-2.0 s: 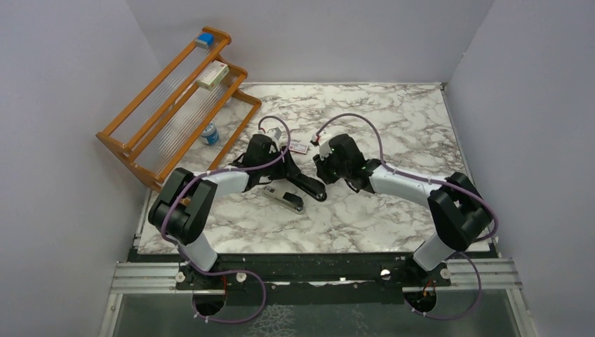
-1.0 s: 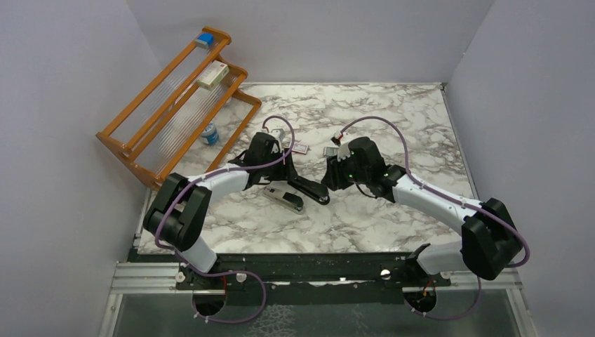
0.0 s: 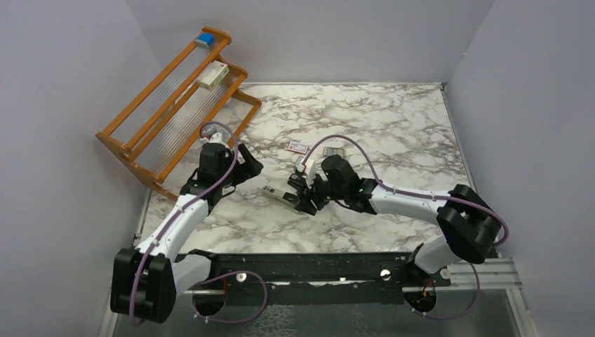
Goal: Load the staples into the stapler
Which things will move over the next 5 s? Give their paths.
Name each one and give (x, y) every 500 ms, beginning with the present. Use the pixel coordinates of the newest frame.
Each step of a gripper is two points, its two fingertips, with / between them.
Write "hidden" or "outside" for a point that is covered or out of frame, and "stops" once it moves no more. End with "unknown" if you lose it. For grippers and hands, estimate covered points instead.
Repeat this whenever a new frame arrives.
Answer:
grey and black stapler: (284, 197) (284, 197) (288, 200) (297, 205) (306, 211) (308, 213) (309, 213) (315, 211) (331, 206) (341, 205) (345, 206)
robot's left gripper: (243, 173)/(262, 165) (252, 189)/(266, 177) (252, 187)/(269, 178) (257, 162)/(272, 173) (285, 195)/(287, 213) (297, 199)/(295, 217) (299, 209)/(298, 217) (303, 214)/(303, 221) (319, 208)/(322, 212) (332, 206)/(336, 210) (336, 208)/(340, 212)
robot's right gripper: (295, 206)/(301, 195) (291, 203)/(295, 195) (294, 202)/(296, 196) (308, 207)/(310, 201) (314, 212)/(316, 206) (318, 213)/(322, 202) (330, 201)/(338, 193) (342, 196)/(354, 199) (348, 199)/(362, 211) (348, 200)/(360, 215) (343, 188)/(349, 204)

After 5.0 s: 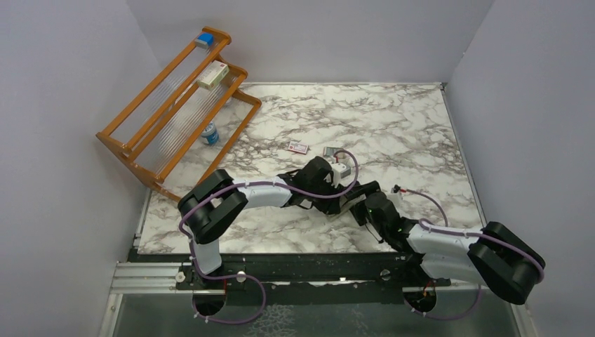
grey and black stapler: (345, 206) (348, 204) (361, 194) (370, 184) (373, 178) hidden (373, 178) stops
black stapler: hidden hidden (310, 187) (310, 187) (310, 187) (310, 187) (310, 187) (311, 188) (313, 193) (314, 198) (315, 201)
robot's left gripper: (336, 208)/(340, 212) (336, 206)/(340, 209) (353, 193)/(357, 197) (361, 170)/(367, 193) (344, 143)/(350, 171) (274, 148)/(292, 167) (258, 146)/(280, 164) (268, 152)/(287, 172) (284, 162)/(295, 185) (304, 171)/(305, 195) (307, 191)/(304, 209)
robot's right gripper: (343, 188)/(350, 204) (345, 190)/(350, 201) (386, 168)/(396, 187) (417, 161)/(436, 173) (386, 164)/(412, 167) (328, 180)/(350, 167) (308, 189)/(322, 170) (314, 190)/(321, 179) (323, 195)/(327, 190) (325, 204)/(327, 198) (325, 203)/(328, 197)

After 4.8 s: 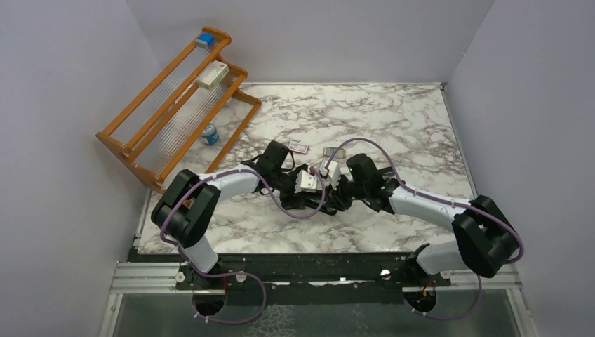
black stapler: (315, 202) (316, 200) (316, 198) (317, 195) (320, 195) (324, 198) (324, 198) (326, 192) (333, 171) stops
robot's left gripper: (308, 187)/(305, 207) (307, 193)/(306, 202) (309, 194)/(309, 200) (308, 192)/(309, 198) (310, 197)/(313, 201) (318, 201)/(322, 204) (317, 202)/(322, 205) (318, 194)/(322, 197) (324, 173)/(327, 178) (313, 161)/(327, 181) (273, 138)/(299, 150)
robot's right gripper: (325, 203)/(328, 198) (325, 203)/(328, 198) (328, 197)/(334, 185) (341, 181)/(353, 180) (336, 177)/(349, 190) (324, 181)/(337, 196) (326, 185)/(331, 192) (333, 175)/(348, 188) (371, 165)/(388, 171) (371, 164)/(395, 167) (373, 153)/(401, 152)

